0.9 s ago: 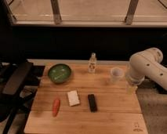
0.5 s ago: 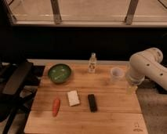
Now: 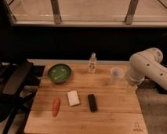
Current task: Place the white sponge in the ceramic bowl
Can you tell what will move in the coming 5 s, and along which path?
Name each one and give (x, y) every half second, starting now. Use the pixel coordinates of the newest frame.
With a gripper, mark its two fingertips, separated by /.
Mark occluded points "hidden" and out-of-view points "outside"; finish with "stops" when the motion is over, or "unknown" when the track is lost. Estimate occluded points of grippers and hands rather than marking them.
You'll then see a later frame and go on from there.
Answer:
robot's right gripper: (128, 95)/(124, 80) (128, 95)/(124, 80) (128, 95)/(124, 80) (126, 95)/(122, 80) (111, 95)/(106, 80) (100, 95)/(94, 81) (92, 96)/(86, 83) (89, 98)/(82, 85) (86, 100)/(80, 88) (83, 102)/(77, 90) (82, 103)/(76, 92)

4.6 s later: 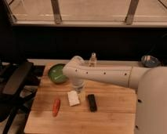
robot's right gripper: (83, 102)/(77, 91) (82, 103)/(76, 92) (78, 104)/(70, 93) (77, 105)/(69, 94) (77, 105)/(69, 94) (76, 105)/(69, 94) (76, 106)/(69, 95) (76, 106)/(69, 95) (76, 106)/(68, 95) (76, 105)/(69, 94) (74, 104)/(69, 96)

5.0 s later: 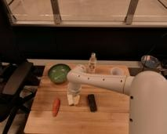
white sponge: (73, 98) (72, 95) (71, 93) (70, 90) (69, 88) (69, 85) (68, 82) (67, 80) (66, 77) (65, 75) (64, 72)
robot's right gripper: (74, 104)/(69, 96) (72, 100)/(71, 99) (66, 100)/(65, 99) (61, 95)/(60, 94) (63, 88)/(62, 87) (63, 82)/(62, 82) (63, 80)/(62, 80) (65, 82)/(60, 78) (66, 81)/(60, 77) (66, 80)/(60, 76) (67, 79)/(61, 75)

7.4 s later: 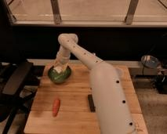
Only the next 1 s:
white sponge: (60, 68) (59, 69) (61, 75)
robot's right gripper: (63, 74)/(55, 68) (65, 75)/(54, 67) (66, 75)/(52, 66)

